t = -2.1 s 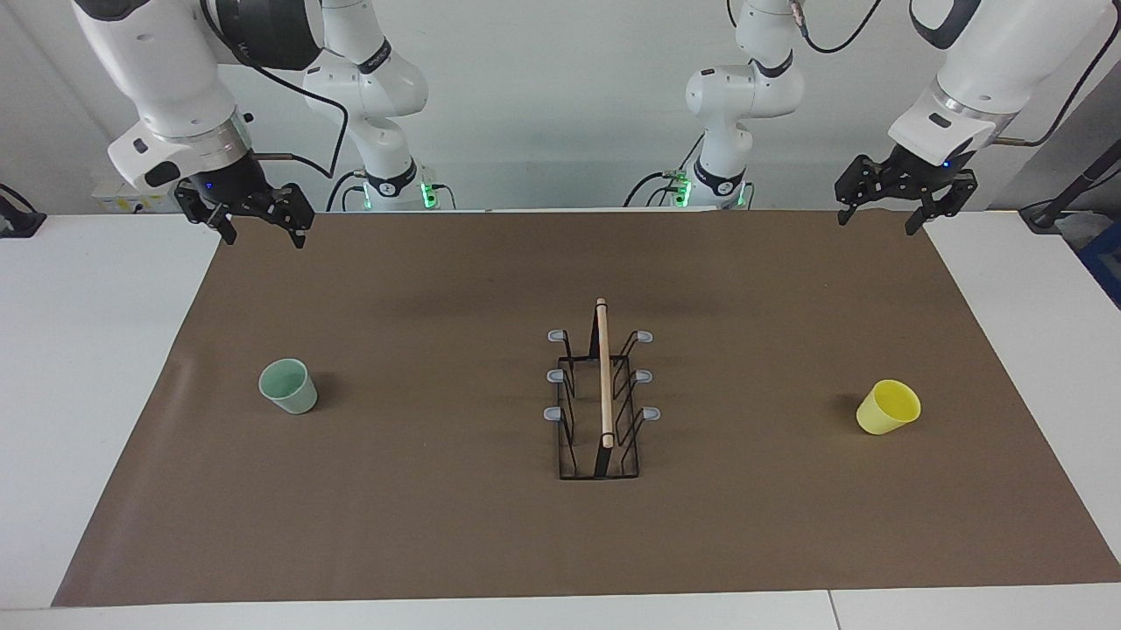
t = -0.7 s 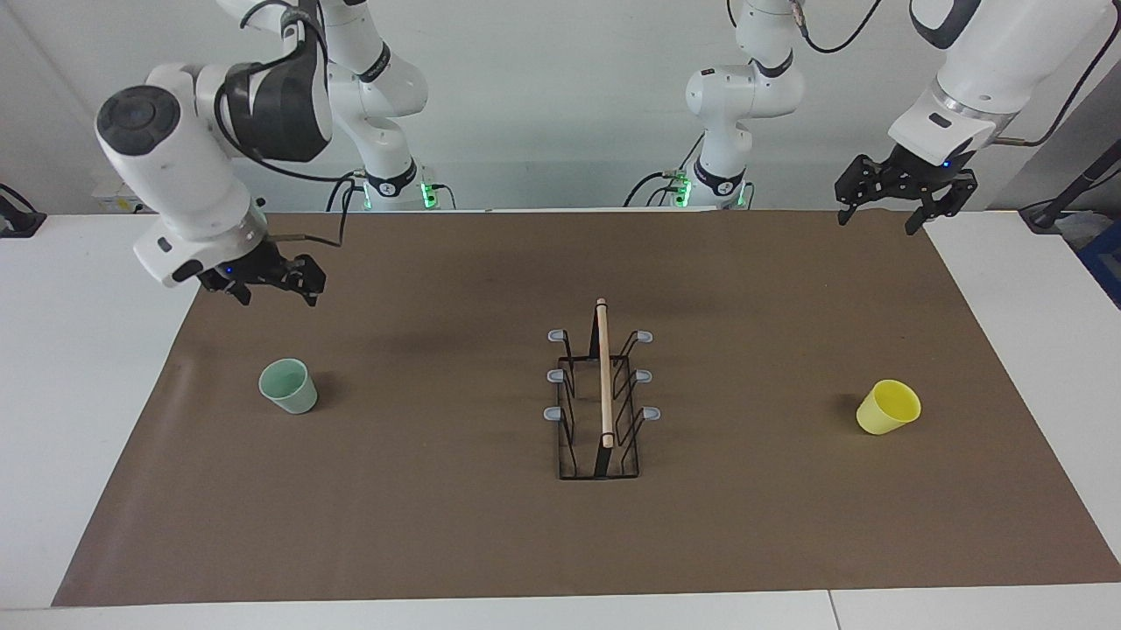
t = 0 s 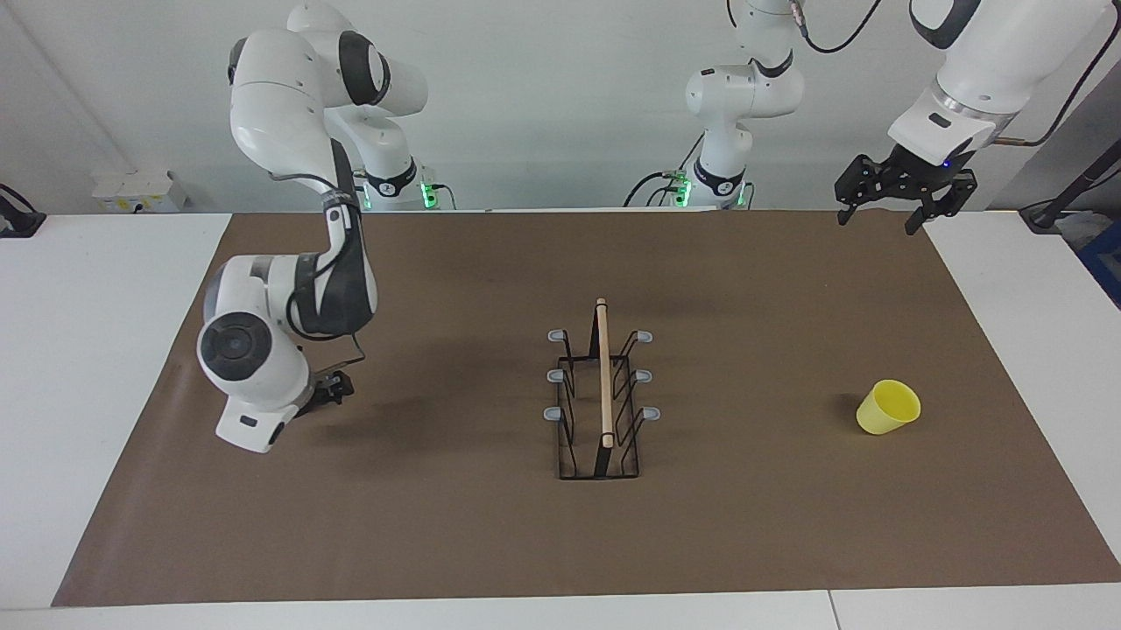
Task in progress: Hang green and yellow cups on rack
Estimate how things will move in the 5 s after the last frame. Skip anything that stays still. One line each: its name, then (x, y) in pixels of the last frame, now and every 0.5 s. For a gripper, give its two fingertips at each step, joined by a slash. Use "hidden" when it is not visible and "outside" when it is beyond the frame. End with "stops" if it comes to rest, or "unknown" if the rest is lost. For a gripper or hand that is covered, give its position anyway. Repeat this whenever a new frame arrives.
green cup: hidden (287, 385) (287, 385) (287, 385) (284, 387) (286, 384) (286, 382) (287, 379) (299, 374) (332, 372) (378, 372)
robot's left gripper: (846, 221)/(909, 229) (846, 221)/(909, 229) (845, 217)/(907, 226) (851, 223)/(913, 230) (902, 265)/(960, 265) (927, 301)/(973, 292) (930, 333)/(953, 312) (974, 402)/(969, 365) (979, 428)/(946, 385) (933, 416)/(897, 376) (900, 426)/(859, 390)
robot's right gripper: (279, 419)/(334, 400) (289, 428)/(325, 388) (305, 425)/(321, 381) (305, 423)/(313, 379) (295, 423)/(302, 379) (294, 414)/(301, 370) (281, 413)/(289, 370) (278, 407)/(284, 377) (291, 402)/(306, 375) (321, 394)/(345, 368) (360, 391)/(392, 366)

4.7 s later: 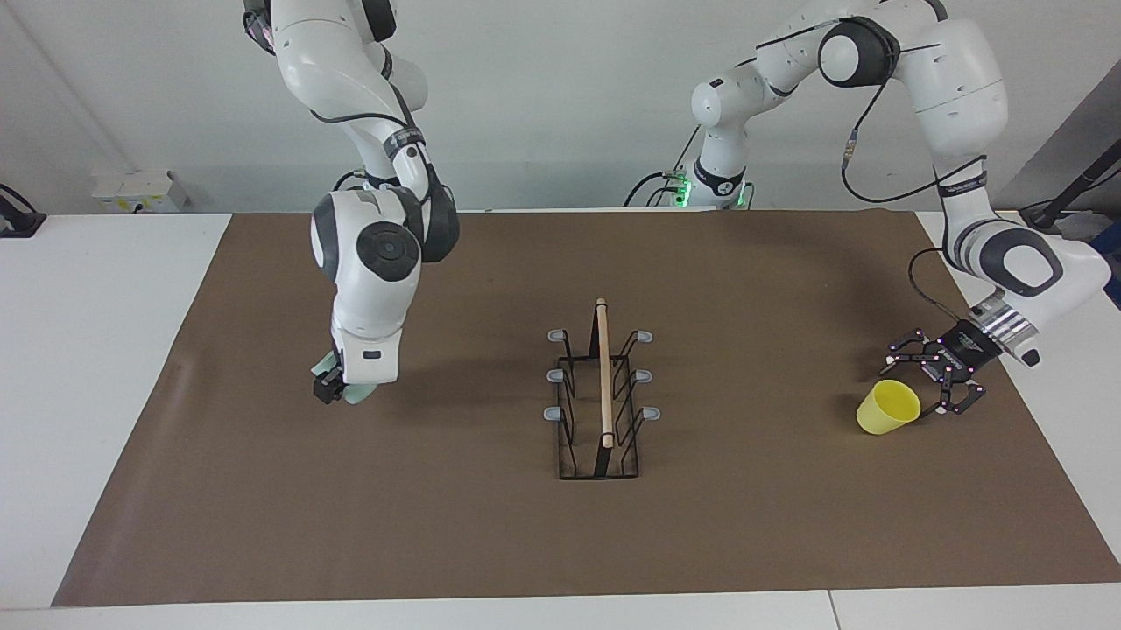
green cup: (345, 376) (398, 369) (432, 367) (459, 341) (490, 310) (525, 300) (543, 303) (548, 319) (553, 331) (559, 341) (557, 348)
yellow cup: (888, 406) (884, 406) (876, 409) (857, 417) (880, 394) (860, 358) (801, 324) (737, 314) (689, 310) (665, 315) (653, 327)
robot's left gripper: (923, 416)/(885, 378) (895, 430)/(854, 394) (884, 436)/(844, 399) (865, 449)/(835, 423) (904, 424)/(878, 399) (871, 389)/(863, 364) (793, 353)/(807, 333) (713, 336)/(742, 319) (675, 337)/(705, 323) (660, 337)/(687, 324) (646, 350)/(673, 338)
robot's right gripper: (334, 396)/(361, 371) (383, 390)/(416, 365) (432, 392)/(466, 364) (465, 369)/(492, 335) (495, 337)/(520, 301) (531, 325)/(552, 289) (548, 326)/(568, 291) (553, 343)/(572, 310) (554, 353)/(574, 321) (562, 360)/(580, 329) (551, 367)/(578, 323)

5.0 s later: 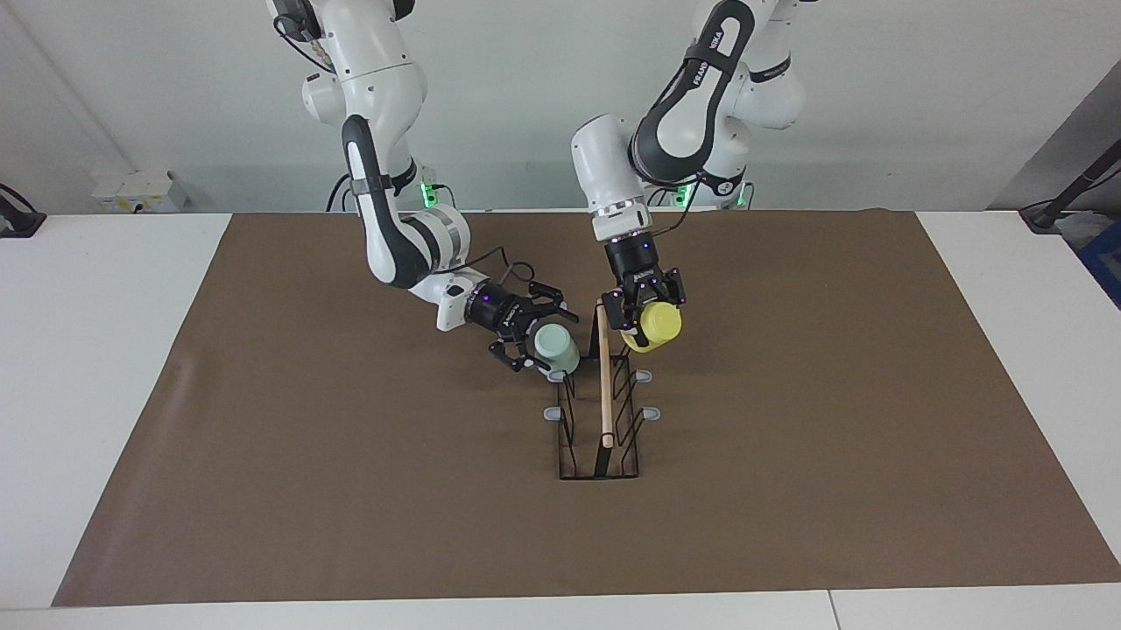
yellow cup: (653, 326) (643, 341) (638, 350) stops
robot's left gripper: (646, 350)/(673, 337) (638, 350)/(677, 332) (672, 358)/(711, 337) (754, 375)/(800, 351) (822, 363)/(879, 352) (894, 289)/(956, 294) (873, 233)/(937, 240) (845, 218)/(912, 225) (848, 216)/(913, 223) (848, 216)/(912, 220) (849, 212)/(911, 212)
robot's right gripper: (551, 367)/(578, 322) (530, 367)/(559, 323) (433, 379)/(464, 339) (348, 386)/(372, 346) (289, 387)/(311, 345) (266, 382)/(294, 338) (328, 371)/(367, 332) (359, 339)/(415, 321) (311, 255)/(375, 255) (239, 222)/(301, 225) (258, 227)/(319, 229)

